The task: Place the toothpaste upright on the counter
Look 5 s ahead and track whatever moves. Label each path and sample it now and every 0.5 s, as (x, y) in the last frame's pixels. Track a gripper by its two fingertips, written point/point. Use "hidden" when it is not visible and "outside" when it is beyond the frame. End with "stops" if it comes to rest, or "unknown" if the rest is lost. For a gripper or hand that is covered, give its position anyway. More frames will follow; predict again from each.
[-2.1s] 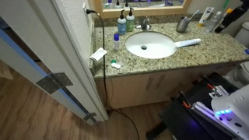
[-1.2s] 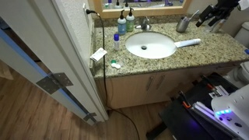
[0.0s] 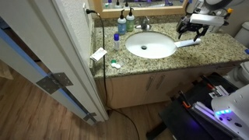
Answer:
gripper: (193, 40)/(179, 39) (193, 40)/(181, 35) (187, 43)/(178, 37) (188, 43)/(179, 36) (187, 41)/(179, 34) (185, 43)/(177, 36) (184, 47)/(176, 39) (183, 48)/(176, 41) (183, 49)/(176, 43) (182, 46)/(178, 43) (181, 45)/(178, 42)

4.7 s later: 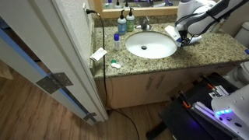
white and blue toothpaste tube: (189, 41) (189, 42) (191, 42) (203, 34) (204, 31) (205, 28) (202, 29) (199, 31) (197, 32) stops
gripper: (182, 46)/(178, 42) (181, 45)/(178, 43) (184, 43)/(182, 41) (204, 30)/(203, 29) (207, 28)/(206, 26) (212, 22)/(211, 21) (209, 19)/(209, 18) (206, 24)/(205, 23) (203, 26)/(203, 25) (203, 27)/(203, 25) (217, 33)/(213, 26)

